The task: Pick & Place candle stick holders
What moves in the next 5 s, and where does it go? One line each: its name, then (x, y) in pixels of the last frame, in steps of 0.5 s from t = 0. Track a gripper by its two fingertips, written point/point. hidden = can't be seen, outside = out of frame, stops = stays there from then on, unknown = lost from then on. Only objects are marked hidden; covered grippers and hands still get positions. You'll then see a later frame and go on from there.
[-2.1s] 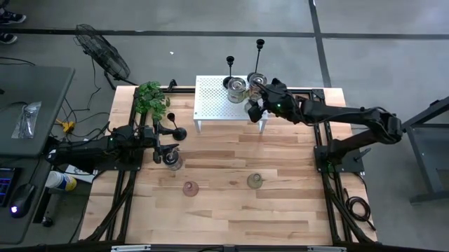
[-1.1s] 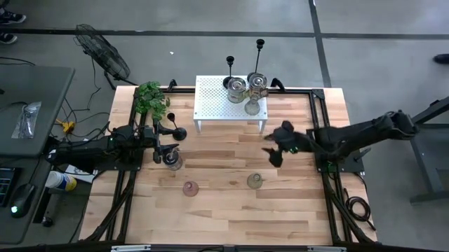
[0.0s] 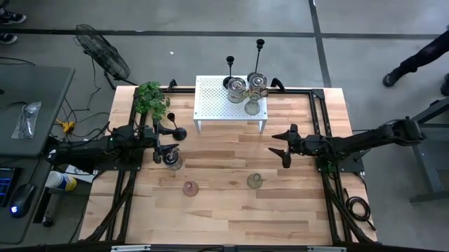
robot's right gripper: (268, 148)/(271, 137) (269, 149)/(271, 138) (269, 149)/(271, 138) (270, 152)/(272, 141) (271, 157)/(272, 145) (272, 165)/(272, 153) (274, 178)/(272, 166) (263, 187)/(262, 174) (253, 187)/(253, 174) (252, 182)/(253, 172) (251, 179)/(252, 172)

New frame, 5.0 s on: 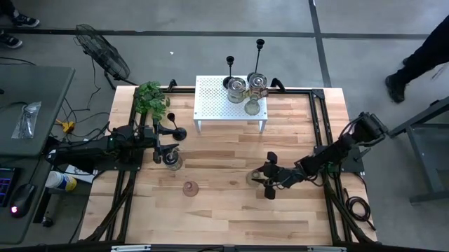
green glass candle holder: (254, 178) (246, 167) (227, 136) (229, 109) (231, 105) (231, 105) (232, 108) (235, 107) (235, 110) stops
robot's right gripper: (251, 179)/(252, 172) (240, 170)/(241, 164) (223, 136)/(225, 130) (226, 108)/(230, 103) (228, 104)/(231, 99) (228, 105)/(231, 101) (228, 109)/(231, 104) (230, 106)/(233, 101) (230, 106)/(233, 101) (231, 113)/(235, 108) (232, 108)/(237, 104)

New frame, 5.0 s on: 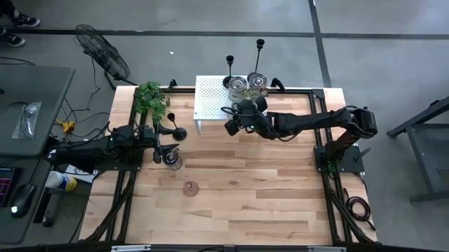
robot's right gripper: (232, 108)/(237, 104) (232, 104)/(237, 101) (231, 102)/(236, 99) (230, 102)/(238, 97) (229, 100)/(237, 94) (228, 97)/(236, 91) (226, 96)/(235, 89) (229, 131)/(232, 121) (256, 153)/(257, 143) (269, 161)/(269, 151) (276, 164)/(274, 154)

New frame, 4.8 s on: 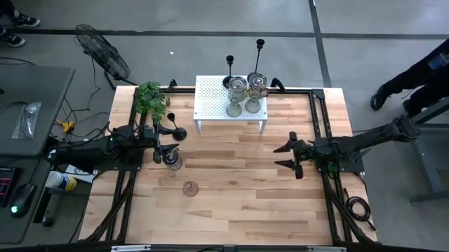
robot's left gripper: (178, 132)/(179, 144) (178, 132)/(179, 144) (178, 132)/(179, 144) (178, 132)/(179, 144) (178, 132)/(179, 144) (178, 132)/(179, 144) (173, 130)/(175, 141) (166, 120)/(172, 129) (168, 118)/(175, 127) (172, 116)/(180, 124) (172, 114)/(178, 120)

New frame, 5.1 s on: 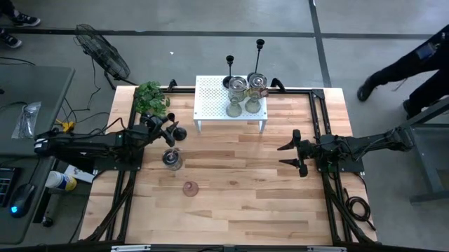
black metal candlestick: (176, 127) (175, 126) (174, 121) (166, 104) (175, 85) (193, 71) (203, 67) (206, 68) stops
robot's left gripper: (172, 115)/(178, 120) (175, 118)/(176, 119) (173, 113)/(173, 113) (163, 97)/(163, 97) (172, 74)/(173, 74) (195, 61)/(196, 61) (205, 57)/(205, 57) (205, 57)/(205, 57) stops

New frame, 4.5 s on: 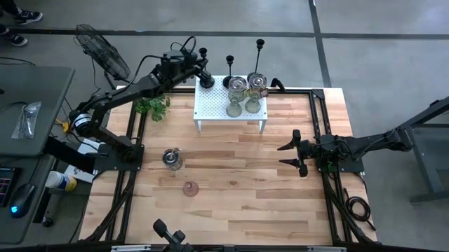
robot's left gripper: (206, 59)/(206, 59) (207, 60)/(207, 60) (207, 61)/(208, 61) (206, 61)/(209, 63) (204, 62)/(211, 67) (199, 75)/(205, 82) (181, 108)/(186, 116) (166, 132)/(174, 137) (162, 146)/(171, 150) (164, 144)/(170, 149) (166, 147)/(171, 151)

